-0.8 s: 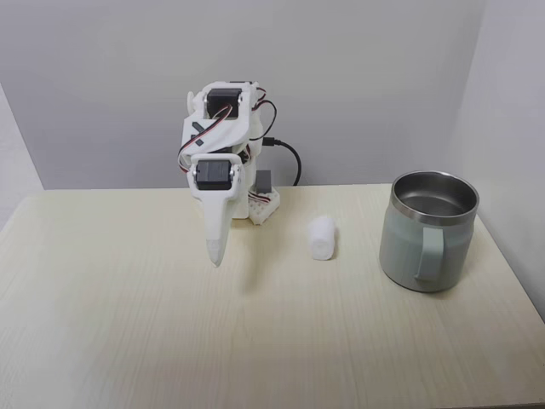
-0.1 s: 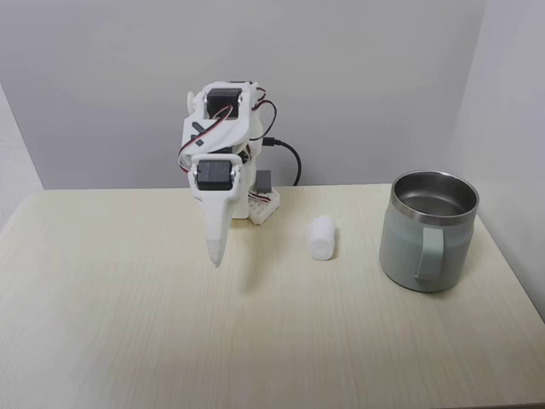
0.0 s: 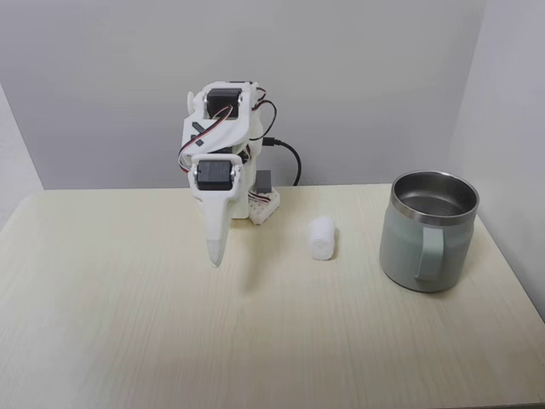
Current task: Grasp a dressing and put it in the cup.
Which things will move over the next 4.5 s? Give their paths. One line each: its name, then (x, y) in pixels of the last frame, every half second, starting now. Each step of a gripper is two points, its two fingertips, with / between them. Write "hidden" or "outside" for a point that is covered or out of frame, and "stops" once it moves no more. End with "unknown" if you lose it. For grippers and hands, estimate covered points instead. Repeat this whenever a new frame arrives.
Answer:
white gauze roll: (322, 238) (322, 238) (322, 238) (322, 238) (322, 238) (316, 237) (314, 237) (351, 202) (388, 167) (410, 147)
white robot gripper: (216, 259)/(216, 266) (227, 223)/(227, 228) (276, 154)/(285, 146) (292, 186)/(336, 185) (294, 220)/(332, 219) (297, 246)/(330, 239) (301, 247)/(325, 237) (337, 215)/(363, 205) (374, 184)/(401, 174) (395, 164)/(423, 155)

